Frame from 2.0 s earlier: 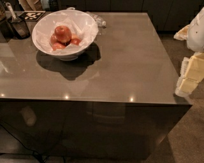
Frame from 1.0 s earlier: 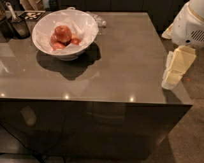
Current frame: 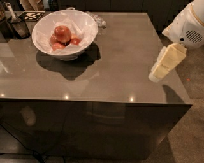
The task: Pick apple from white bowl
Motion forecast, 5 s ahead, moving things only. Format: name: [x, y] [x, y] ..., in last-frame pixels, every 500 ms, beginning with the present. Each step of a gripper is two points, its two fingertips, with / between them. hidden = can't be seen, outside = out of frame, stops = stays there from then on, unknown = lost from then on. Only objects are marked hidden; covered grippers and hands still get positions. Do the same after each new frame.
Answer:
robot gripper: [153, 79]/[163, 33] [145, 68]/[160, 25] [144, 67]/[160, 25] [129, 60]/[145, 22] [121, 58]/[139, 21] [115, 58]/[134, 21] [108, 53]/[129, 16] [104, 51]/[125, 16] [95, 48]/[116, 14] [85, 44]/[107, 12] [73, 42]/[94, 12]

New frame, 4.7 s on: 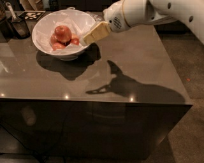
robot gripper: [82, 43]/[104, 12] [68, 41]/[89, 12] [63, 40]/[85, 11] [57, 37]/[78, 10] [54, 36]/[74, 10] [52, 36]/[72, 10] [51, 36]/[71, 11] [50, 36]/[70, 13] [50, 38]/[69, 17] [50, 39]/[68, 20] [50, 38]/[66, 22]

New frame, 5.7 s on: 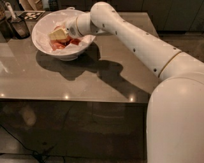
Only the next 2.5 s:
red apple: [62, 34] [61, 34] [60, 34] [58, 31] [57, 23] [56, 16]
robot gripper: [50, 37]/[64, 25] [50, 35]/[62, 25] [49, 34]/[61, 25] [47, 31]/[59, 22] [45, 22]/[57, 15] [43, 13]/[55, 7]

